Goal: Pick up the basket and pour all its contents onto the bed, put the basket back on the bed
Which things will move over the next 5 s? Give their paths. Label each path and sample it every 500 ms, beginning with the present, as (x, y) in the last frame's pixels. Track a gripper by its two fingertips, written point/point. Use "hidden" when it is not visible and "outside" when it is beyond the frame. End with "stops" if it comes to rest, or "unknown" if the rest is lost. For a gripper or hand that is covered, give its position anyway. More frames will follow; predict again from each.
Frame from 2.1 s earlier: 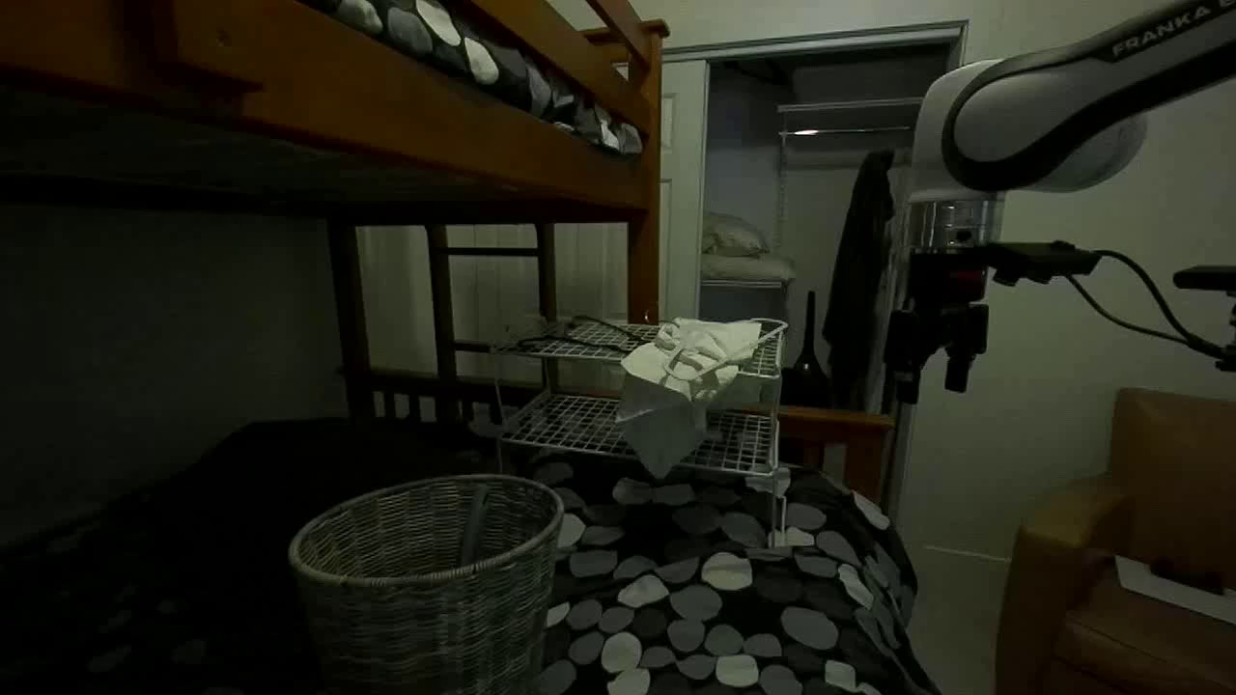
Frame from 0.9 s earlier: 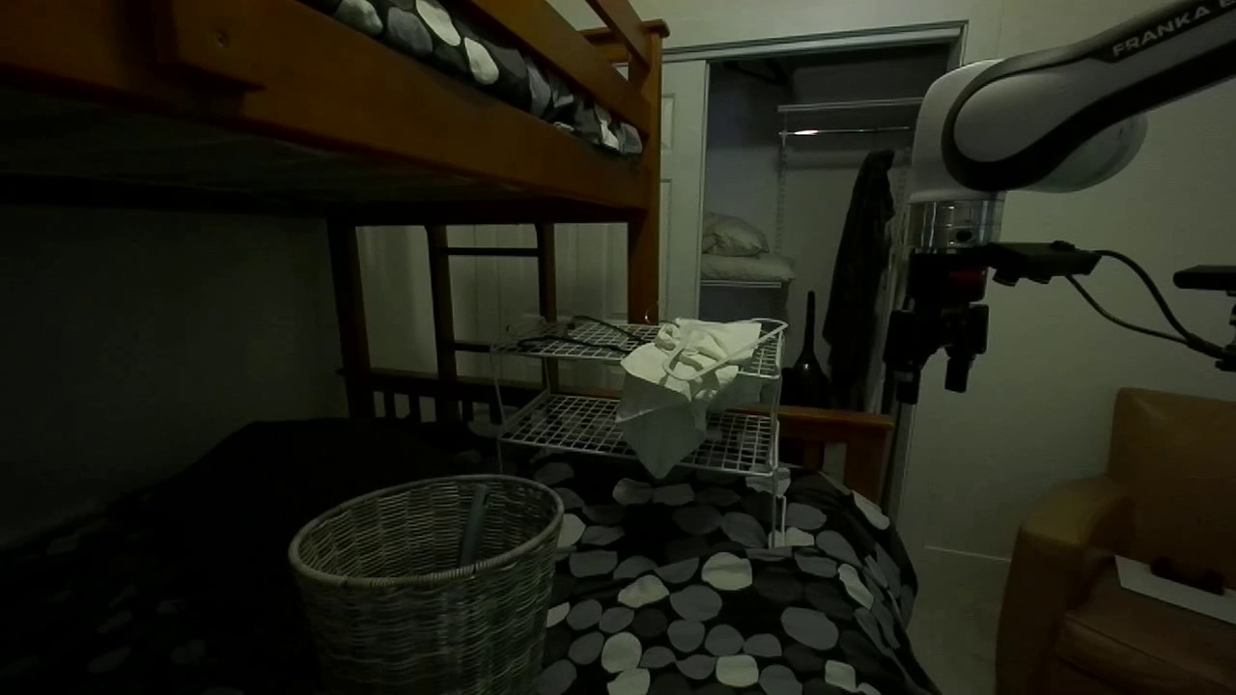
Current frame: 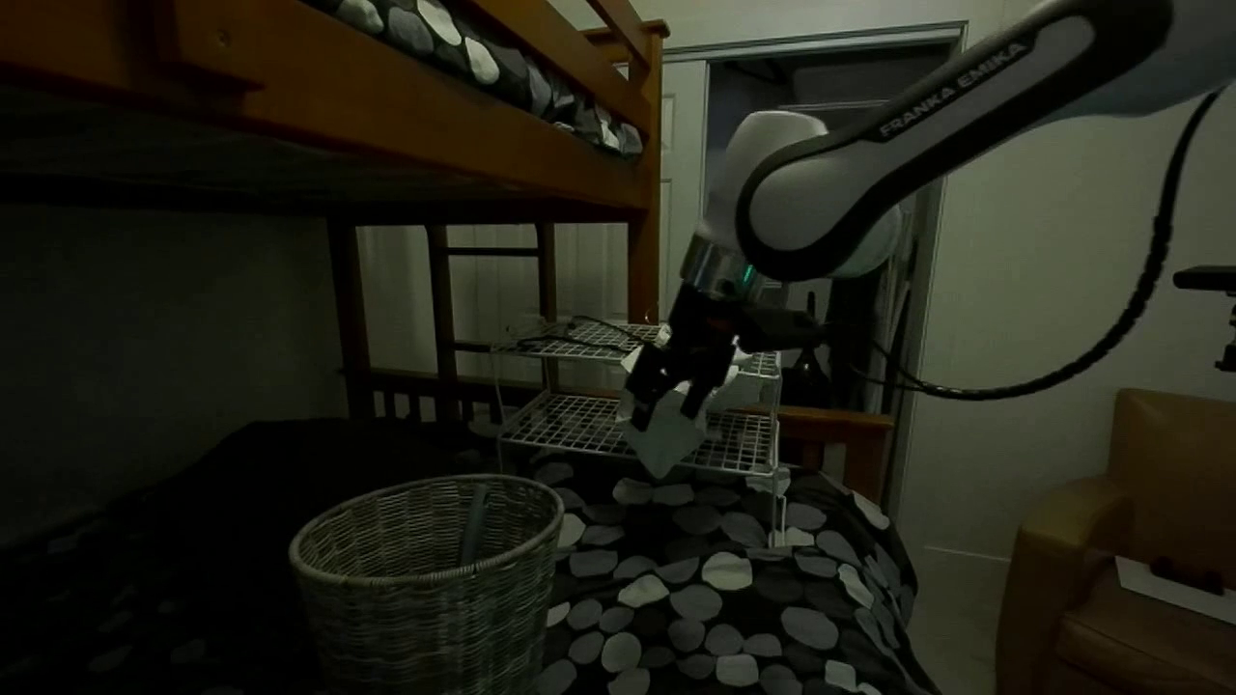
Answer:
wicker basket: (429, 602) (429, 602) (429, 602) (429, 602) (428, 601) (420, 600) (405, 598) (465, 571) (548, 537) (618, 508) (700, 480)
lint roller with blue handle: (465, 575) (465, 575) (465, 575) (465, 575) (465, 574) (459, 571) (453, 566) (493, 532) (534, 521) (570, 531) (646, 519)
gripper: (688, 415)/(643, 428) (656, 424)/(606, 432) (586, 464)/(525, 452) (598, 492)/(530, 493) (591, 538)/(520, 547) (562, 548)/(519, 552) (534, 540)/(526, 540) (559, 483)/(552, 484) (632, 413)/(624, 416) (673, 399)/(667, 404) (719, 345)/(715, 353)

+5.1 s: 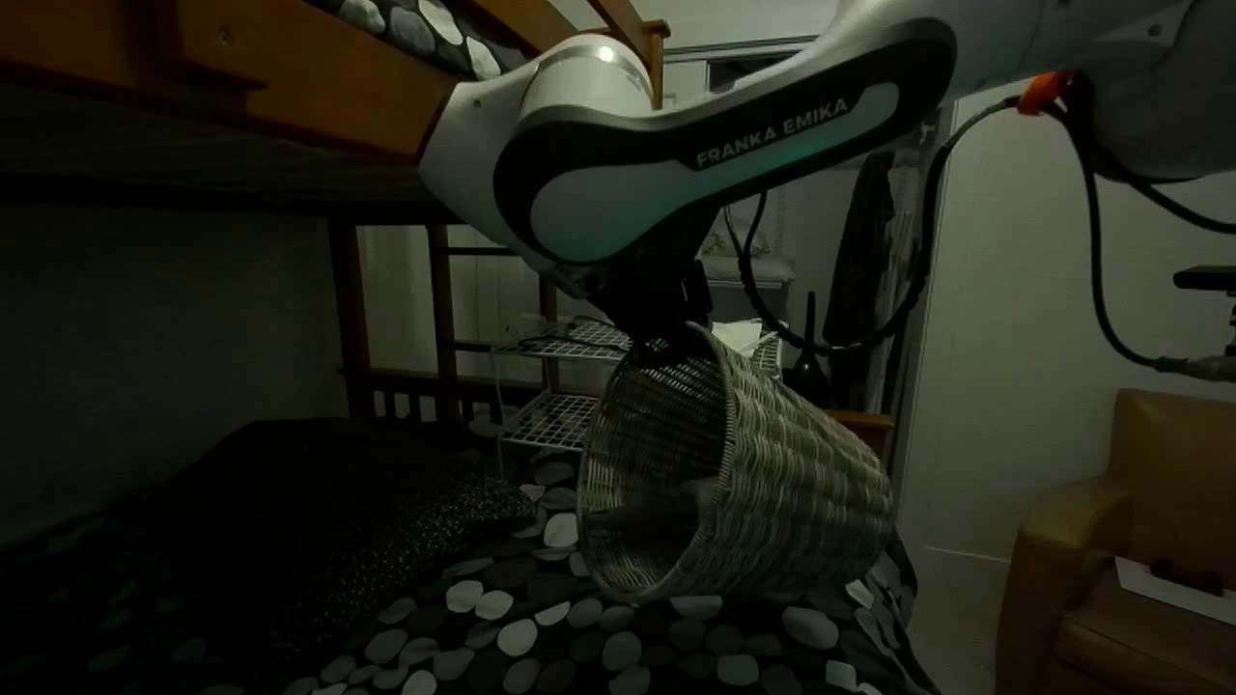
wicker basket: (722, 473) (728, 487) (740, 500) (700, 502) (666, 458) (606, 448) (572, 442) (550, 426) (560, 407) (590, 384) (604, 390)
lint roller with blue handle: (666, 515) (682, 530) (700, 544) (681, 548) (677, 509) (641, 495) (607, 483) (557, 471) hidden hidden (713, 693)
red soft item: hidden hidden hidden (742, 523) (728, 461) hidden hidden (564, 419) hidden hidden hidden
cream plush toy: hidden hidden hidden (751, 461) (742, 411) hidden hidden (568, 367) (559, 441) (552, 502) hidden
gripper: (716, 345)/(712, 353) (703, 372)/(701, 381) (695, 371)/(695, 379) (681, 372)/(682, 381) (621, 329)/(625, 336) (555, 336)/(560, 341) (537, 338)/(543, 343) (460, 328)/(468, 332) (444, 312)/(453, 317) (489, 311)/(498, 316) (511, 322)/(519, 328)

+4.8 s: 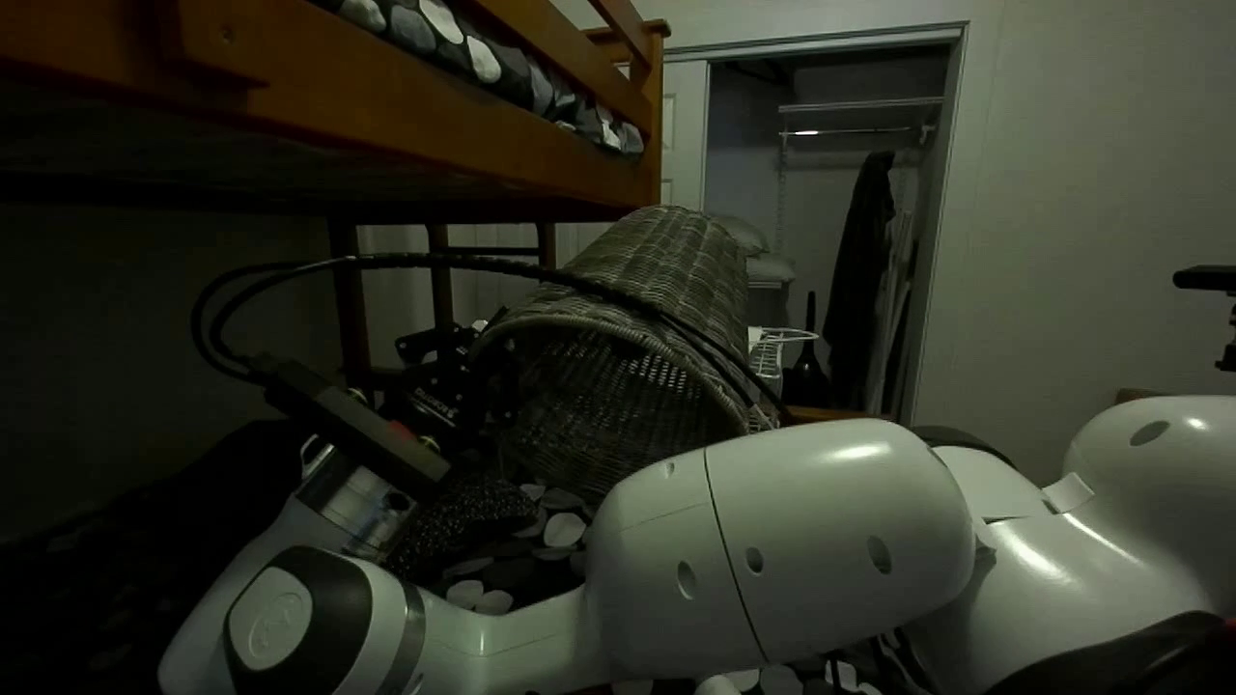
wicker basket: (622, 363) (578, 432) (505, 462) (495, 482) (506, 490) (514, 499) (450, 522) (382, 558) (365, 577) (309, 579) (295, 613)
gripper: (507, 308)/(515, 314) (486, 357)/(494, 363) (379, 379)/(387, 386) (455, 400)/(459, 408) (460, 379)/(464, 388) (467, 395)/(471, 404) (443, 403)/(443, 412) (425, 441)/(421, 450) (433, 461)/(428, 470) (423, 426)/(414, 433) (397, 481)/(388, 488)

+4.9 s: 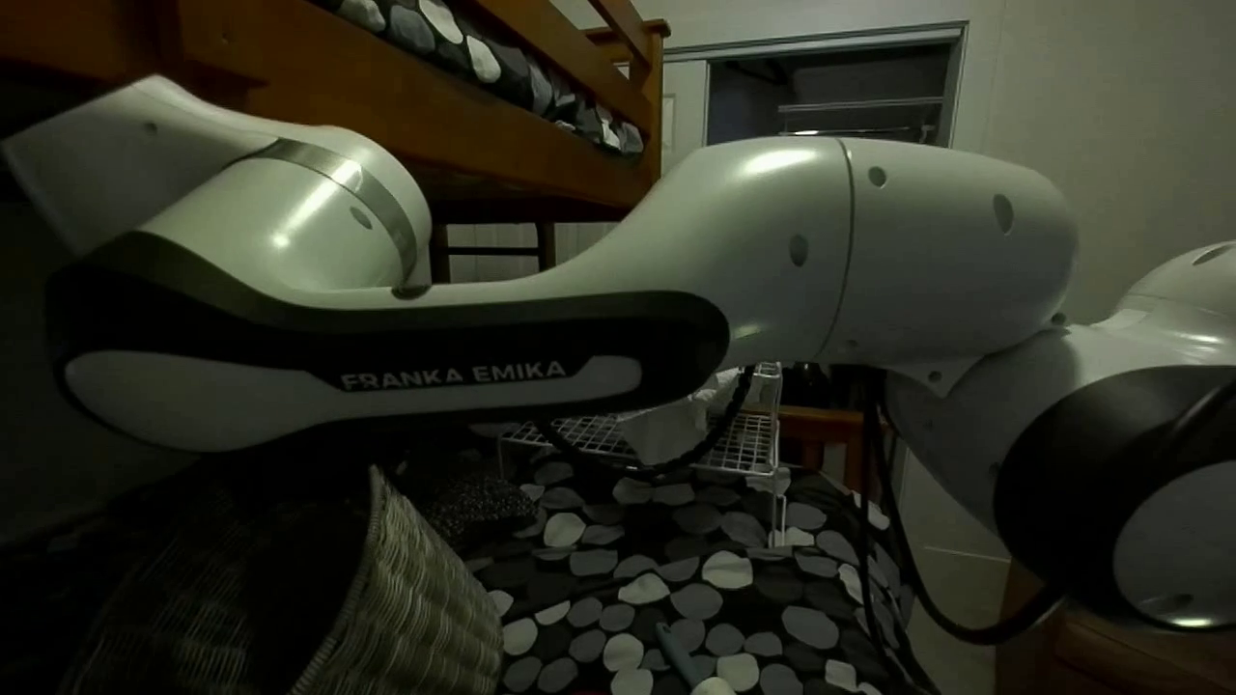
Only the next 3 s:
wicker basket: (294, 608) (301, 625) (321, 610) (366, 620) (401, 627) (385, 623) (422, 601)
gripper: (403, 482)/(394, 489) (407, 505)/(399, 512) (455, 497)/(423, 525) (550, 467)/(505, 539) (614, 405)/(592, 485) (651, 376)/(651, 450) (684, 348)/(703, 414)

